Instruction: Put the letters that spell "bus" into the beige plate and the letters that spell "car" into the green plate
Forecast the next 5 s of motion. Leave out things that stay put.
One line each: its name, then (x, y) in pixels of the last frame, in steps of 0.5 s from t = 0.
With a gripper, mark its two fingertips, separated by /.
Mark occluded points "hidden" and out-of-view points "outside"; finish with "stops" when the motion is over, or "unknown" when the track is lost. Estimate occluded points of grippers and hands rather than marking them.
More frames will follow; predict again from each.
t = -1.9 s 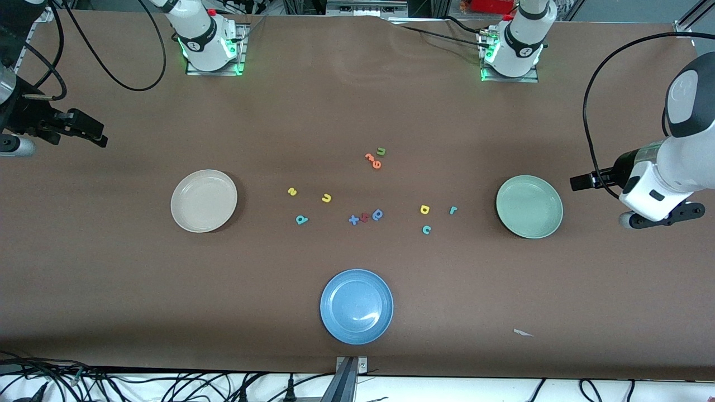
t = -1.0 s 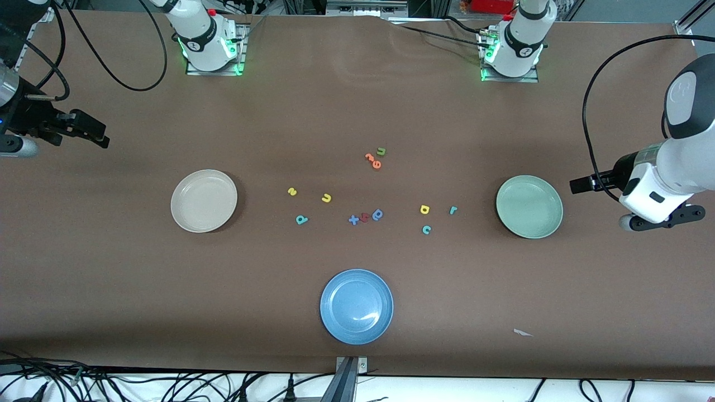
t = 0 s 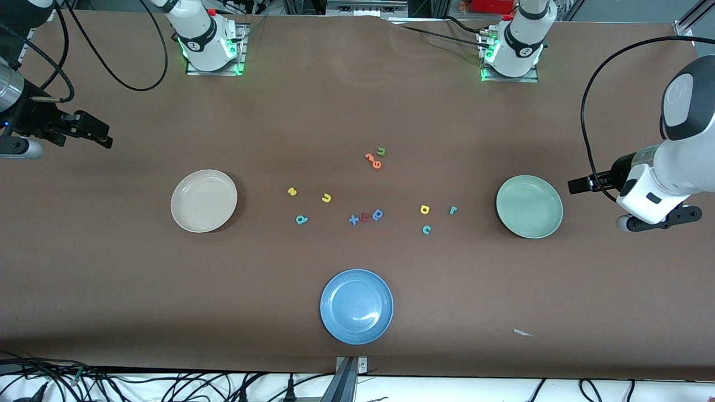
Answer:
robot's left gripper: (570, 187)/(610, 180) (569, 188)/(609, 180) (569, 188)/(608, 180) (568, 188)/(607, 181) (567, 189)/(606, 181) (566, 189)/(605, 181) (565, 189)/(604, 182) (565, 190)/(603, 182) (561, 194)/(599, 188) (518, 204)/(552, 198) (479, 211)/(510, 205)
robot's right gripper: (66, 143)/(109, 144) (66, 143)/(109, 144) (71, 143)/(114, 144) (71, 143)/(114, 144) (72, 143)/(115, 145) (75, 144)/(117, 145) (75, 144)/(117, 145) (76, 143)/(118, 145) (109, 145)/(150, 143) (171, 156)/(209, 155) (238, 188)/(270, 191)

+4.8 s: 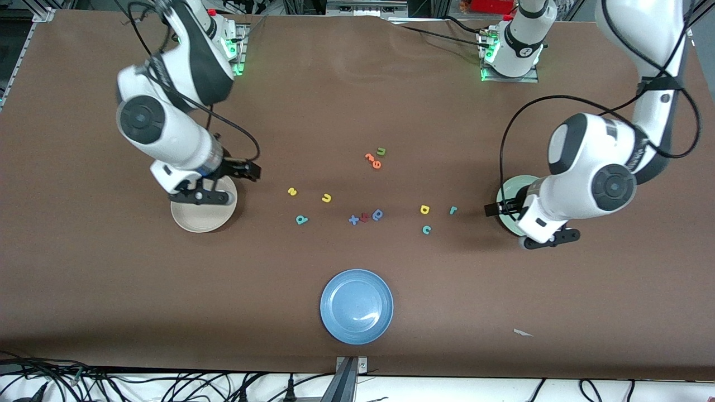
robot's left gripper: (489, 211)/(521, 205) (460, 207)/(488, 202) (446, 207)/(470, 202) (441, 213)/(462, 208) (443, 214)/(456, 210) (445, 213)/(452, 212) (468, 207)/(474, 206) (517, 186)/(521, 185) (463, 207)/(467, 206) (448, 211)/(453, 209) (447, 211)/(453, 209)
robot's right gripper: (218, 176)/(252, 178) (264, 202)/(292, 212) (292, 205)/(312, 224) (297, 211)/(310, 225) (291, 214)/(304, 228) (293, 215)/(304, 228) (297, 219)/(302, 225) (289, 216)/(296, 222) (238, 213)/(247, 217) (202, 207)/(211, 208) (198, 201)/(219, 205)

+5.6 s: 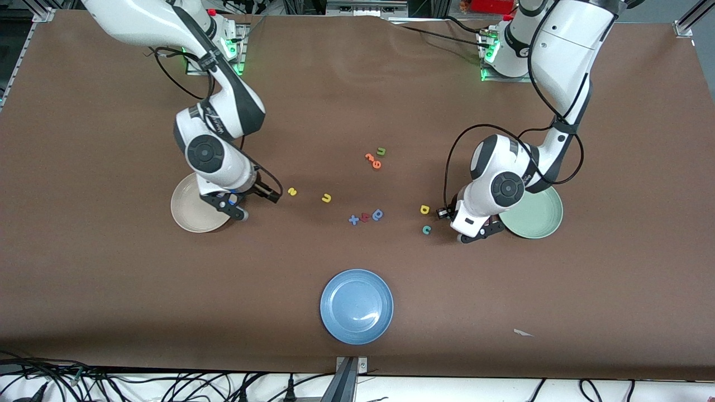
robot's left gripper: (444, 213)/(450, 211) (443, 214)/(449, 212) (442, 214)/(451, 211) (443, 214)/(450, 212) (449, 217)/(452, 216) (529, 191)/(532, 190) (535, 184)/(538, 183) (531, 189)/(542, 187) (528, 190)/(559, 185) (475, 197)/(504, 186) (424, 215)/(448, 202)
robot's right gripper: (247, 183)/(272, 197) (279, 183)/(299, 197) (286, 187)/(299, 196) (289, 189)/(299, 195) (289, 192)/(295, 196) (236, 193)/(245, 196) (197, 200)/(205, 201) (199, 204)/(207, 204) (184, 203)/(211, 205) (228, 183)/(257, 193) (285, 175)/(309, 192)

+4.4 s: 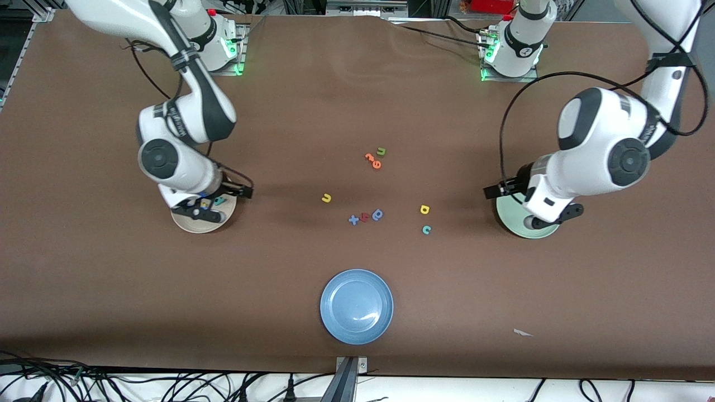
yellow letter u: (326, 198) (326, 198) (326, 198) (326, 198) (326, 198) (326, 198) (326, 198) (322, 200) (315, 203) (279, 204) hidden
yellow letter a: (425, 209) (425, 209) (425, 209) hidden hidden hidden hidden hidden hidden hidden (525, 208)
robot's left gripper: (483, 193)/(514, 184) (426, 214)/(451, 201) (417, 218)/(441, 206) (410, 214)/(433, 203) (411, 214)/(431, 203) (415, 213)/(425, 207) (417, 214)/(426, 210) (456, 214)/(465, 209) (537, 187)/(548, 183) (554, 194)/(564, 192) (523, 202)/(531, 200)
robot's right gripper: (218, 187)/(247, 195) (279, 174)/(304, 190) (307, 183)/(326, 196) (313, 187)/(331, 198) (317, 190)/(332, 199) (320, 192)/(334, 200) (323, 195)/(335, 202) (326, 198)/(332, 202) (320, 203)/(327, 207) (283, 200)/(291, 203) (212, 195)/(221, 196)

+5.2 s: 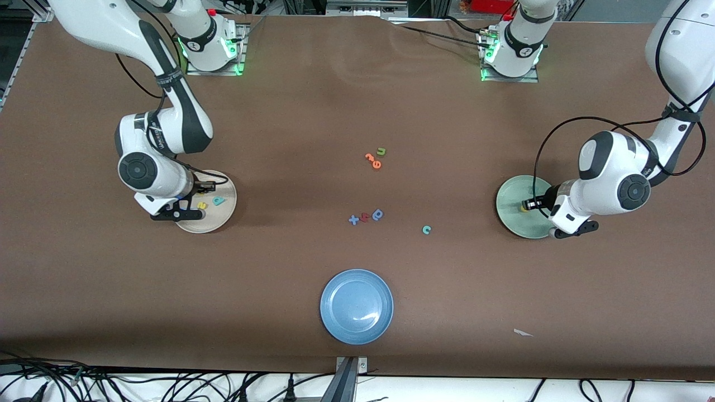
teal letter c: (426, 230) (426, 230) (426, 230) (426, 230) hidden hidden hidden hidden hidden hidden (524, 188)
robot's left gripper: (523, 203)/(533, 201) (504, 216)/(529, 206) (450, 222)/(475, 208) (421, 227)/(444, 213) (417, 234)/(438, 221) (418, 233)/(431, 225) (422, 233)/(429, 229) (461, 225)/(469, 220) (519, 192)/(528, 189) (514, 186)/(524, 184) (535, 199)/(567, 191)
robot's right gripper: (195, 190)/(204, 190) (184, 188)/(204, 187) (160, 187)/(196, 185) (98, 162)/(138, 162) (38, 128)/(83, 131) (63, 120)/(106, 122) (56, 117)/(101, 119) (59, 138)/(104, 139) (62, 143)/(103, 144) (56, 142)/(96, 145) (53, 142)/(94, 145)

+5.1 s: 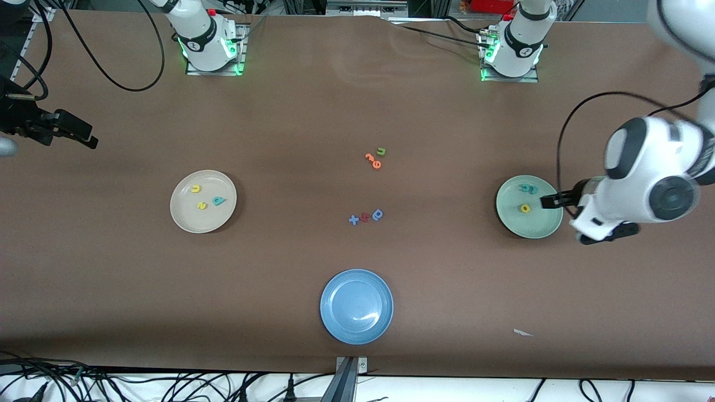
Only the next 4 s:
robot's left gripper: (544, 199)/(578, 191) (588, 199)/(627, 188) (599, 194)/(638, 186) (606, 194)/(645, 186) (593, 179)/(634, 173) (618, 175)/(662, 170) (625, 160)/(671, 156) (628, 141)/(675, 140) (626, 143)/(672, 142)

